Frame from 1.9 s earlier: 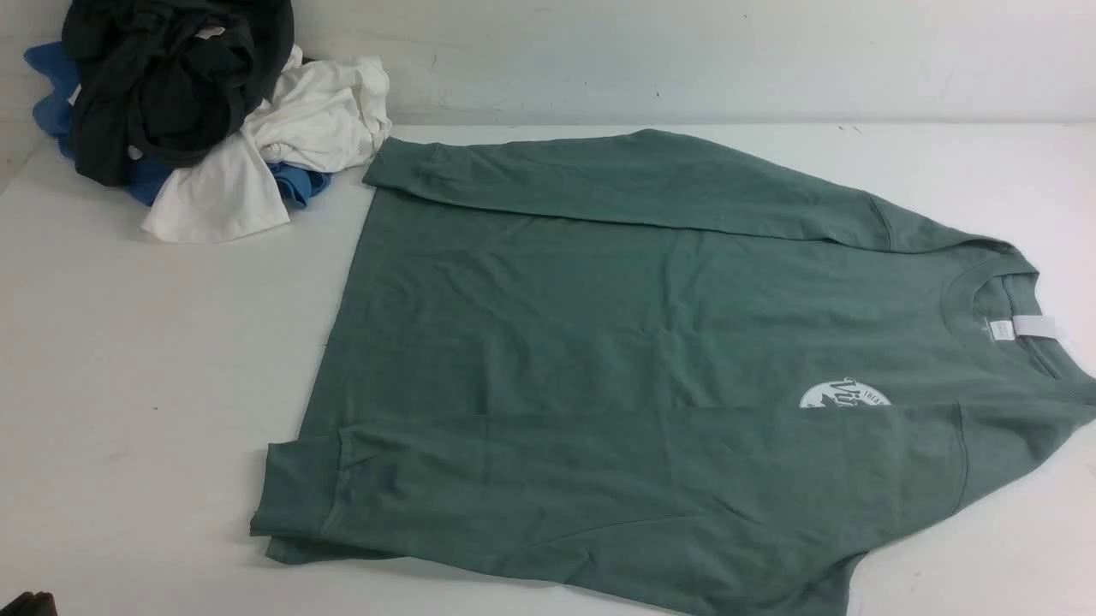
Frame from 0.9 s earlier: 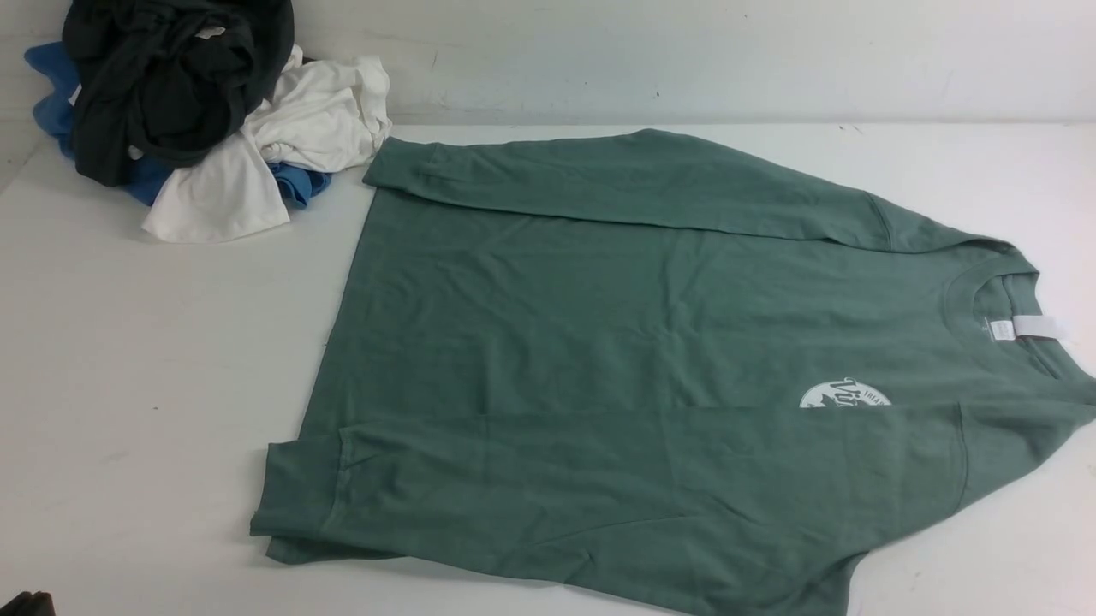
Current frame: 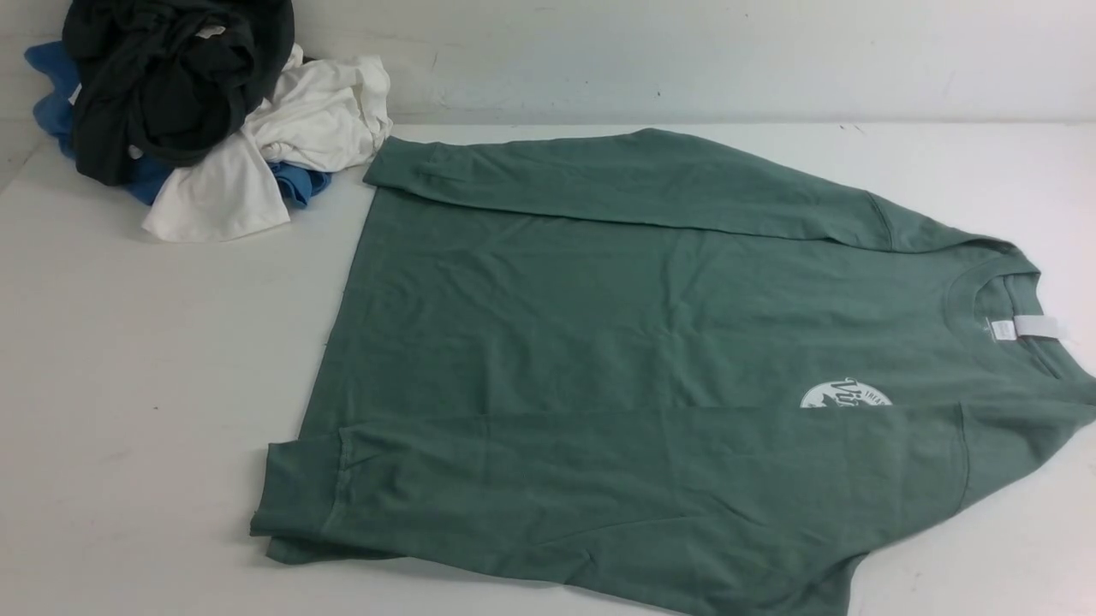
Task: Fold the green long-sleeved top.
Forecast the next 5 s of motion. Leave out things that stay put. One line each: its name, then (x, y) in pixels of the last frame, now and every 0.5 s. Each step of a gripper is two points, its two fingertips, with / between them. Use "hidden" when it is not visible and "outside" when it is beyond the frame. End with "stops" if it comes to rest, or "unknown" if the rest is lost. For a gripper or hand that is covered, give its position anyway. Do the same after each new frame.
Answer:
robot's left gripper: outside outside (304, 443)/(304, 443) (429, 512)/(429, 512) (363, 460)/(364, 461) (258, 461)/(309, 472) (291, 417)/(295, 418) (331, 149)/(334, 151) (368, 224)/(379, 229) (354, 189)/(394, 202) (398, 262)/(409, 265)
robot's right gripper: outside outside (941, 532)/(942, 532) (825, 512)/(825, 512) (842, 504)/(842, 503) (813, 452)/(814, 452) (814, 463)/(815, 463) (821, 463)/(821, 463) (814, 437)/(814, 437) (738, 400)/(740, 399) (769, 511)/(770, 510)

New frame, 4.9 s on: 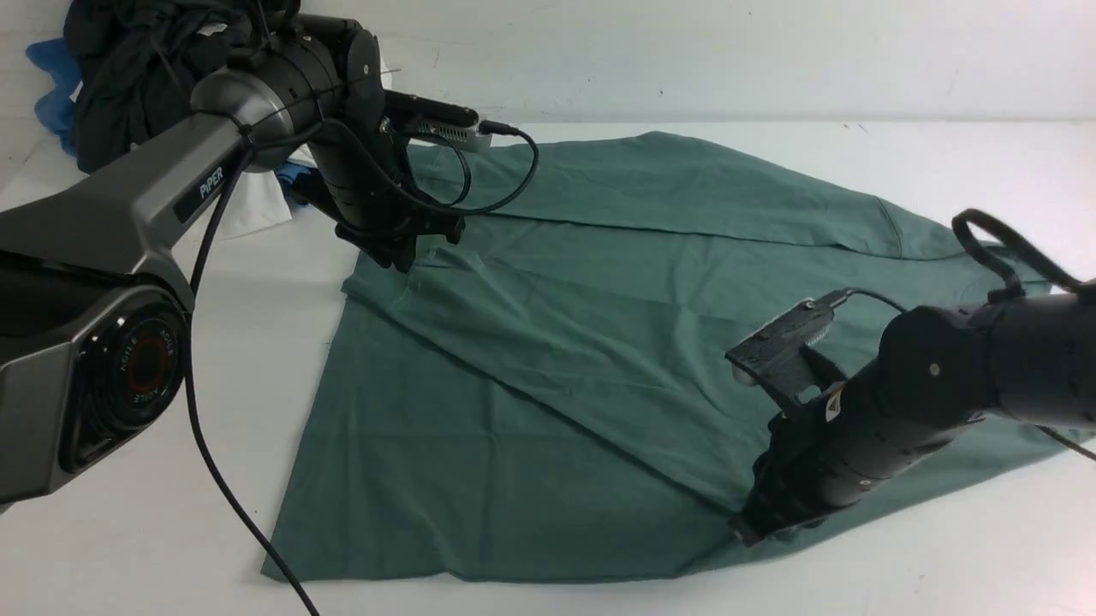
green long-sleeved top: (639, 361) (642, 365) (644, 368) (642, 366) (639, 364) (634, 362) (630, 361) (626, 362) (622, 368) (618, 374) (613, 380)
robot's left gripper: (396, 260)/(409, 263) (418, 240)/(429, 242) (436, 200)/(450, 202) (381, 180)/(431, 182) (416, 176)/(420, 176) (401, 144)/(405, 145) (348, 149)/(392, 145) (347, 169)/(381, 167) (360, 115)/(360, 115) (343, 92)/(343, 92) (321, 324)/(322, 324)
robot's right gripper: (759, 506)/(761, 505) (773, 533)/(774, 532) (813, 504)/(815, 503) (778, 475)/(780, 475) (777, 481)/(778, 481) (779, 490)/(780, 489) (747, 500)/(749, 499) (724, 565)/(725, 564) (749, 543)/(750, 542) (823, 439)/(824, 438) (858, 382)/(859, 382)

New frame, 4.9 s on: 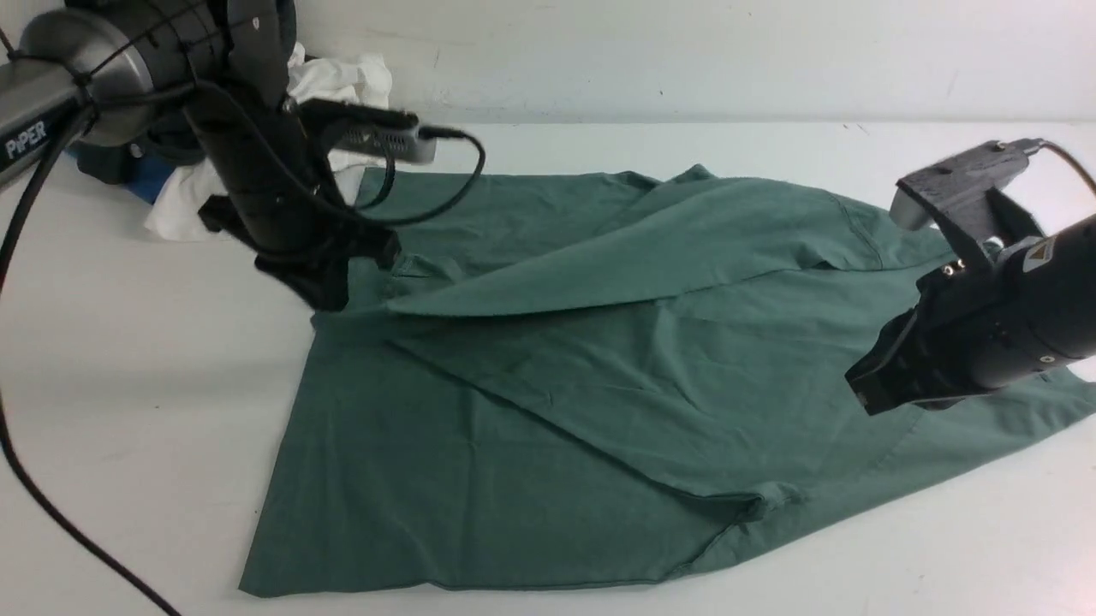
green long-sleeved top: (613, 380) (613, 380) (613, 380) (613, 380) (612, 380) (588, 383) (568, 387) (564, 350) (589, 346) stops
robot's left gripper: (331, 304)/(331, 304) (308, 356)/(317, 359) (308, 409)/(346, 423) (309, 567)/outside (292, 552)/(293, 555) (137, 443)/(139, 444) (140, 441)/(142, 442) (139, 292)/(141, 292) (282, 236)/(300, 242) (291, 129)/(345, 142) (433, 396)/(433, 396)
robot's right gripper: (859, 383)/(861, 382) (851, 375)/(853, 374) (852, 386)/(854, 385) (832, 404)/(834, 403) (840, 413)/(841, 412) (908, 516)/(927, 478) (914, 532)/(920, 501) (1019, 296)/(1022, 294) (900, 283)/(922, 274) (885, 206)/(916, 200) (641, 340)/(641, 340)

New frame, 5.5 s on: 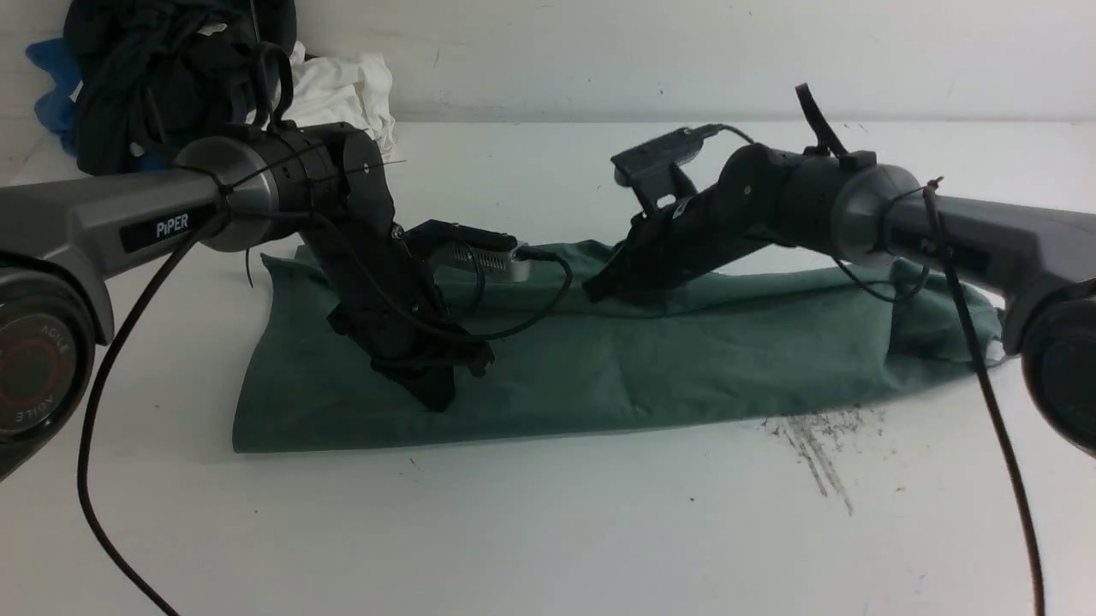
green long-sleeved top: (587, 349) (587, 347) (576, 341) (564, 335) (562, 334) (562, 334) (562, 334) (582, 337) (607, 341) (616, 342) (616, 342)
robot's left gripper: (447, 407)/(447, 407) (447, 408)/(447, 408) (449, 408)/(449, 408) (441, 411)/(441, 411) (435, 348)/(435, 348) (428, 367)/(428, 367) (426, 372)/(426, 372) (424, 372)/(424, 372) (358, 364)/(358, 364) (357, 364)/(357, 364) (312, 256)/(312, 256)
robot's right gripper: (609, 282)/(609, 282) (645, 234)/(645, 234) (594, 295)/(594, 294) (620, 233)/(620, 233) (813, 203)/(814, 203) (880, 178)/(880, 178) (861, 270)/(861, 270) (934, 264)/(935, 264) (977, 341)/(978, 341) (1033, 350)/(1042, 350) (998, 375)/(1074, 394)

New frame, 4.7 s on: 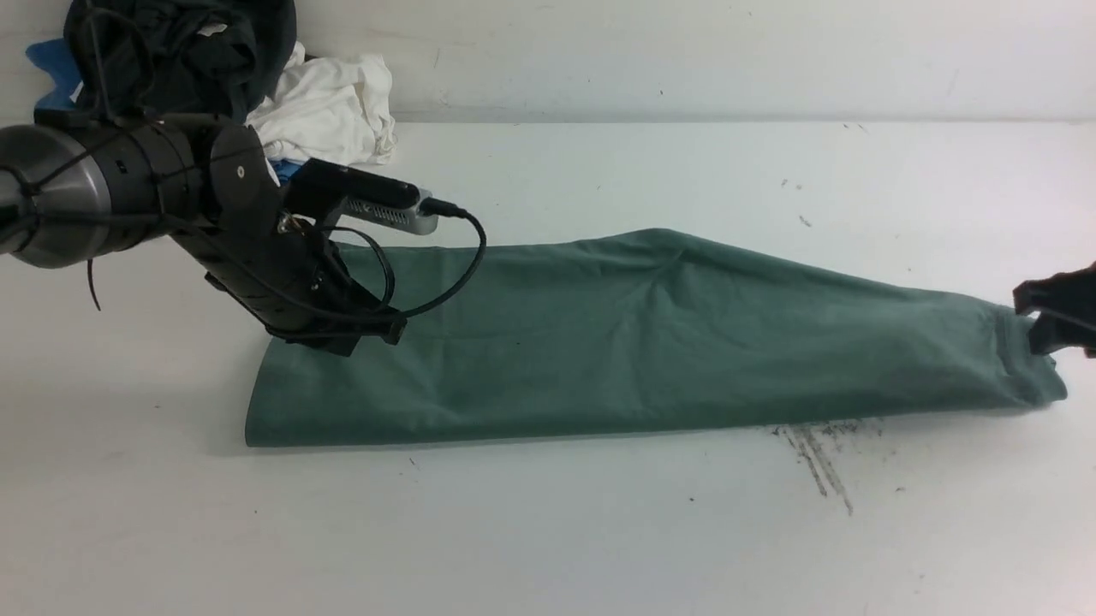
green long-sleeved top: (616, 342) (616, 342) (721, 334) (749, 334) (659, 347) (623, 352) stops
robot's left gripper: (353, 345)/(353, 345) (243, 146)/(243, 146) (85, 375)/(85, 375) (124, 429)/(124, 429) (134, 436)/(134, 436) (135, 436)/(135, 436) (145, 424)/(145, 424) (362, 388)/(362, 388) (495, 460)/(495, 460) (488, 430)/(488, 430) (521, 516)/(521, 516)
robot's right gripper: (1038, 350)/(1082, 352) (987, 357)/(1046, 377) (1077, 321)/(1086, 323) (884, 74)/(893, 76) (479, 284)/(488, 283) (444, 268)/(483, 259) (442, 398)/(444, 398) (671, 164)/(671, 164) (718, 321)/(718, 321) (760, 229)/(760, 229) (770, 210)/(770, 210)

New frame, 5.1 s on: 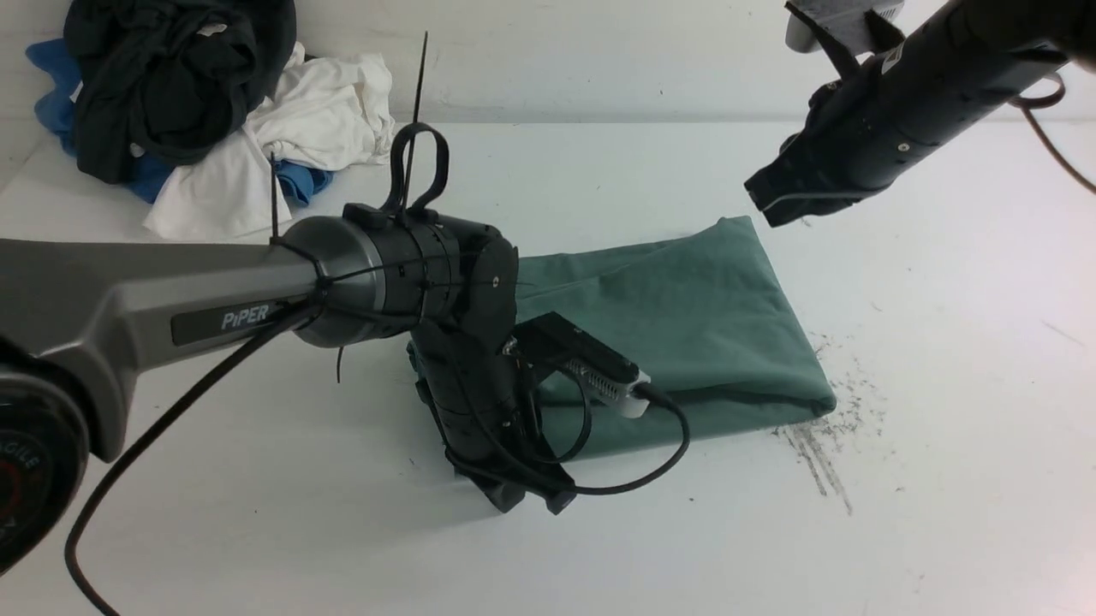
robot's left gripper: (513, 508)/(513, 508) (490, 448)/(490, 448) (356, 259)/(356, 259) (134, 372)/(134, 372) outside outside outside outside (30, 542)/(30, 542) (69, 582)/(70, 582) outside
robot's right gripper: (771, 210)/(771, 210) (783, 219)/(783, 219) outside outside outside outside outside stops

